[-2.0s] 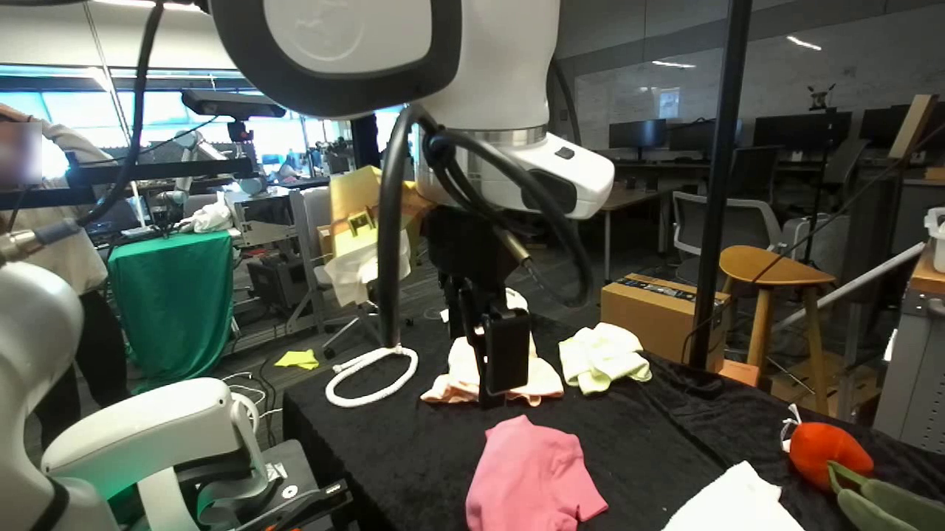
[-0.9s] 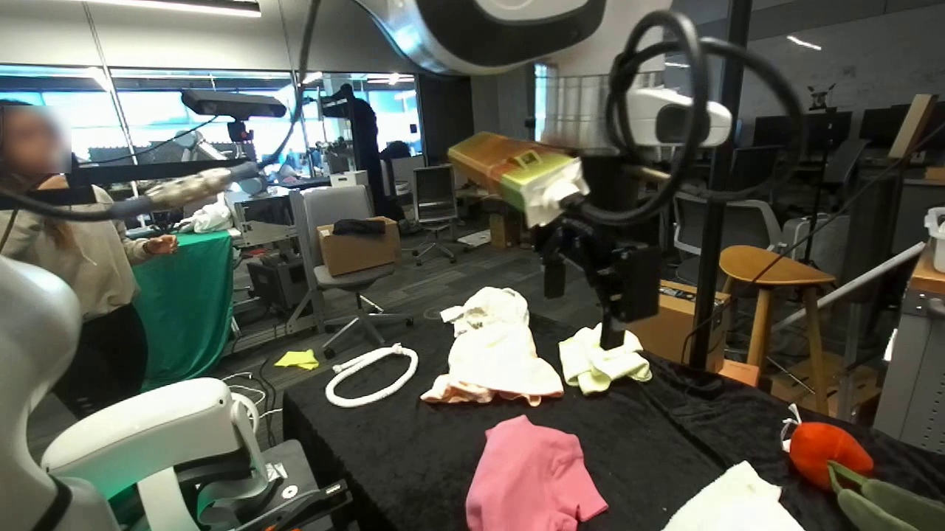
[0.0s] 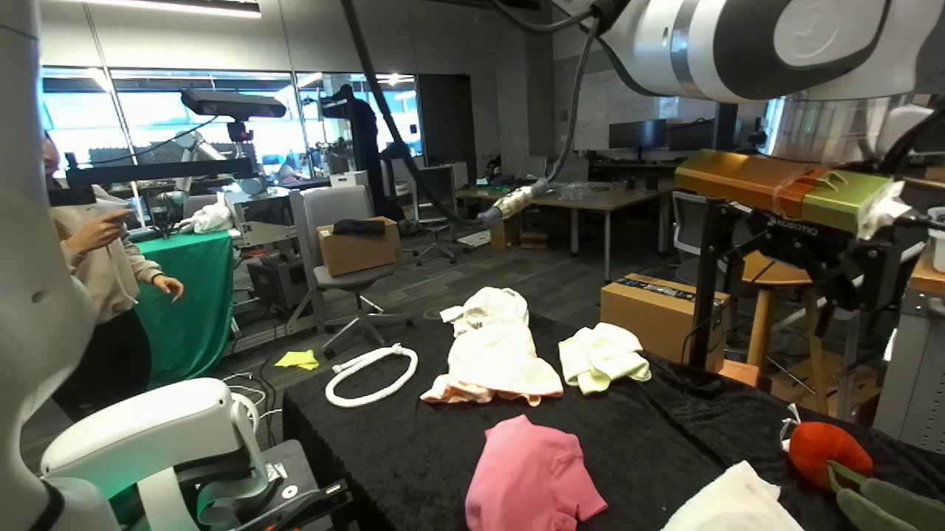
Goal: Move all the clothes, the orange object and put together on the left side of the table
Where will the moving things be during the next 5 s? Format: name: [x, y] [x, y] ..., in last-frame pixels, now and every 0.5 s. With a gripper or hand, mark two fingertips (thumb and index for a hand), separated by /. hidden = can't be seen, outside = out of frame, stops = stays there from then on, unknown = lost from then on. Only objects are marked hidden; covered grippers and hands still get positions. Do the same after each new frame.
human hand on the left: [112, 220]/[130, 212] [133, 242]/[150, 234] [152, 263]/[170, 255] outside outside outside outside outside outside outside outside
human hand on the right: [165, 291]/[174, 302] [165, 311]/[173, 322] [164, 313]/[171, 323] outside outside outside outside outside outside outside outside
gripper: [826, 334]/[736, 295] [866, 369]/[775, 327] [895, 385]/[805, 344] [908, 413]/[821, 368] [907, 454]/[827, 402] [922, 484]/[845, 428] [917, 502]/[839, 444] [895, 498]/[820, 441] [865, 502]/[799, 446] [845, 490]/[814, 464] [824, 473]/[814, 464]

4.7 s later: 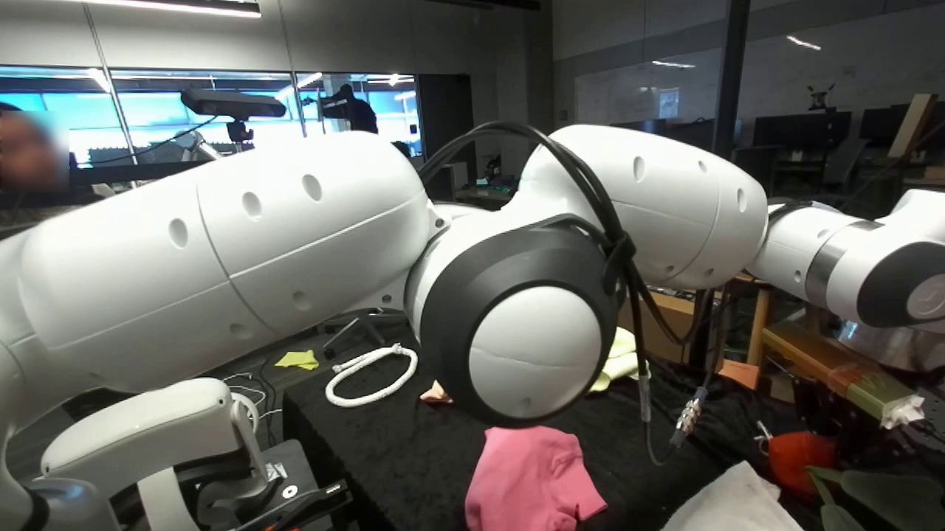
orange plush vegetable with green leaves: [850, 482] [835, 466] [810, 420] [781, 405] [750, 416] [751, 443] [724, 462] [663, 472] [553, 447] [508, 397] [468, 377]
human hand on the left: outside outside outside outside outside outside outside outside [42, 194]/[57, 191] [80, 195]/[95, 192] [111, 187]/[126, 184]
human hand on the right: outside outside outside outside [139, 324]/[142, 333] [128, 327]/[132, 337] [123, 327]/[128, 338] [119, 327]/[125, 337] [119, 324]/[124, 334] [120, 322]/[126, 333] [127, 318]/[133, 329]
gripper: [834, 479]/[820, 467] [814, 461]/[804, 452] [802, 406]/[791, 399] [753, 378]/[744, 372] [738, 403]/[730, 396] [740, 432]/[730, 424] [722, 454]/[711, 445] [646, 451]/[635, 442] [536, 422]/[527, 415] [500, 369]/[493, 363] [467, 348]/[460, 344]

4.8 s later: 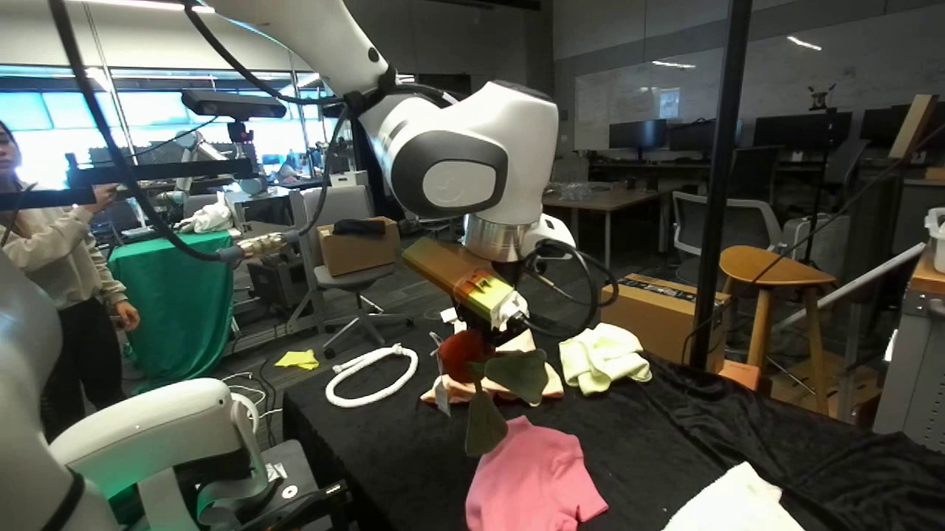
orange plush vegetable with green leaves: [489, 382] [438, 370] [402, 370] [400, 374] [403, 376] [410, 376] stops
human hand on the left: [108, 187]/[123, 184] [116, 186]/[132, 183] [130, 193]/[146, 190] [137, 199]/[155, 194] [140, 201]/[158, 196] [137, 194]/[159, 191] [123, 186]/[139, 183] [109, 187]/[126, 186] [73, 214]/[91, 210] [67, 242]/[83, 237] outside
human hand on the right: [123, 320]/[128, 330] [133, 315]/[139, 326] [134, 313]/[140, 323] [134, 311]/[140, 322] [137, 311]/[143, 322] [137, 313]/[143, 323] [133, 314]/[139, 324] [127, 320]/[133, 330] [119, 327]/[125, 337] [132, 330]/[138, 341] [132, 339]/[139, 351]
gripper: [484, 355]/[477, 350] [436, 344]/[430, 340] [400, 346]/[394, 343] [399, 350]/[394, 347] [405, 359]/[397, 353] [423, 357]/[400, 339] [454, 351]/[426, 329] [494, 341]/[466, 317] [565, 374]/[531, 342] [682, 447]/[634, 394] [784, 505]/[721, 433]

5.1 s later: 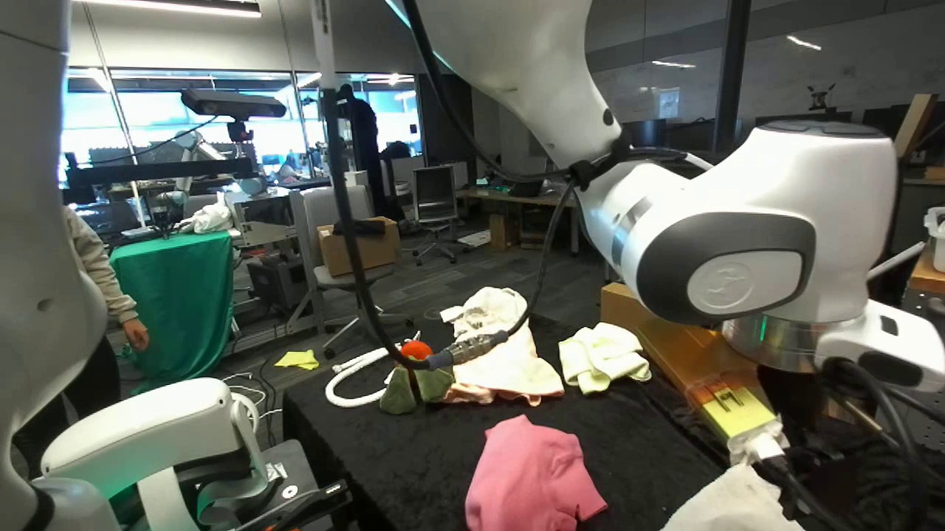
white towel: [734, 506] [734, 506] [734, 506] [734, 506] [729, 507] [725, 507] [721, 507] [717, 507] [706, 505] [672, 495] [632, 468]
gripper: [796, 514]/[730, 439] outside/[778, 510] outside outside outside outside/[711, 518] outside/[710, 507] outside/[719, 526] outside [659, 485]/[653, 476] [592, 406]/[587, 399]

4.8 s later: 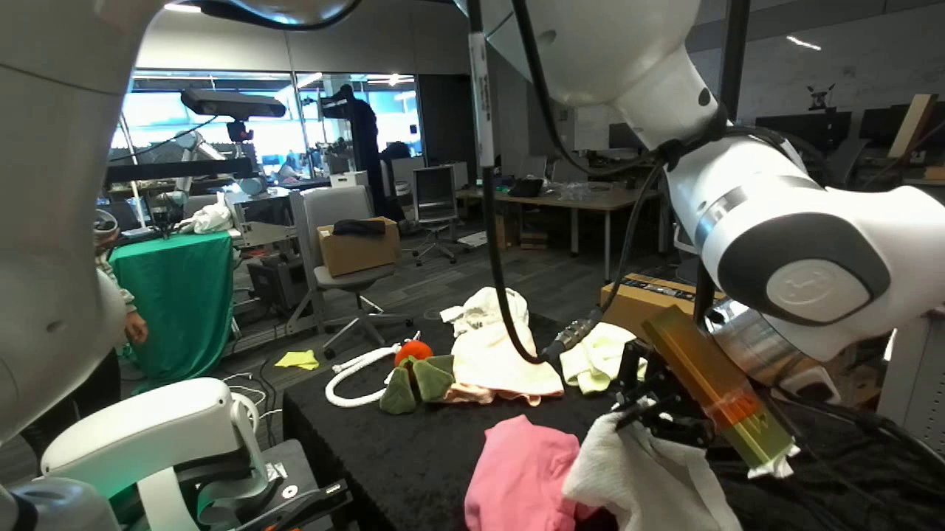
white towel: [651, 479] [603, 452] [567, 420] [531, 388] [496, 355] [475, 330] [456, 323] [446, 337] [444, 363] stops
pink shirt: [530, 478] [518, 477] [511, 472] [505, 467] [499, 462] stops
human hand on the left: [100, 248]/[115, 243] [114, 213]/[133, 209] [122, 202]/[140, 198] [130, 192]/[147, 189] [137, 183]/[154, 180] [123, 173]/[141, 168] [128, 176]/[145, 173] [134, 185]/[153, 184] [133, 193]/[161, 195] [112, 201]/[140, 202] [85, 207]/[114, 207]
gripper: [619, 430]/[613, 422] [556, 378]/[551, 372] [498, 334]/[493, 329] [479, 314]/[475, 310] [472, 300]/[468, 296] [460, 273]/[456, 270] [443, 263]/[438, 260] [431, 277]/[417, 268] [450, 289]/[415, 265] [494, 348]/[458, 316] [503, 383]/[469, 346]

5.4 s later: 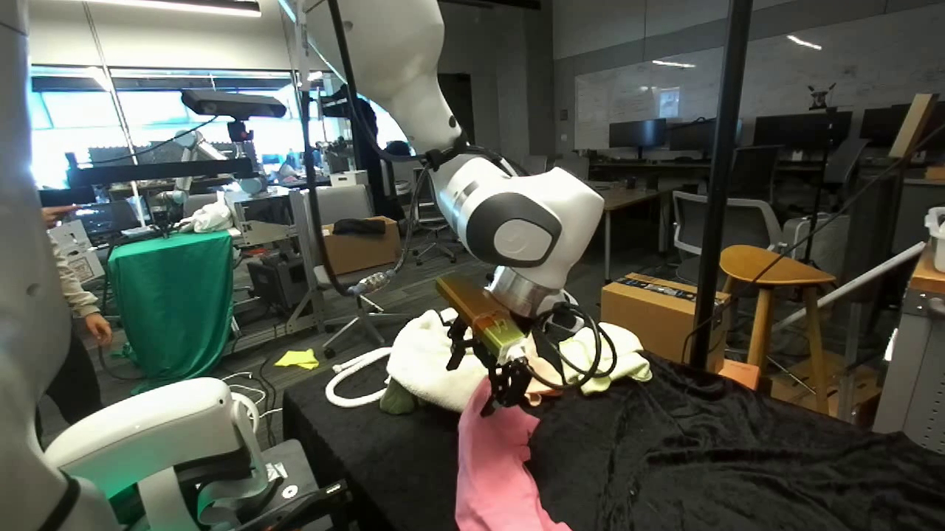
human hand on the left: [52, 209]/[78, 208] [44, 211]/[67, 208] [46, 211]/[66, 208] [55, 214]/[75, 210] [66, 217]/[86, 212] [71, 220]/[90, 214] [72, 221]/[92, 215] [74, 223]/[93, 217] [74, 220]/[93, 216] [77, 215]/[97, 210] [81, 207]/[102, 205]
gripper: [486, 414]/[453, 372] [483, 470]/[443, 426] [503, 478]/[457, 438] [506, 444]/[461, 410] [500, 432]/[457, 401] [494, 447]/[452, 416] [498, 448]/[456, 418] [511, 449]/[470, 419] [514, 456]/[482, 432] [498, 458]/[489, 451] [492, 445]/[483, 440]

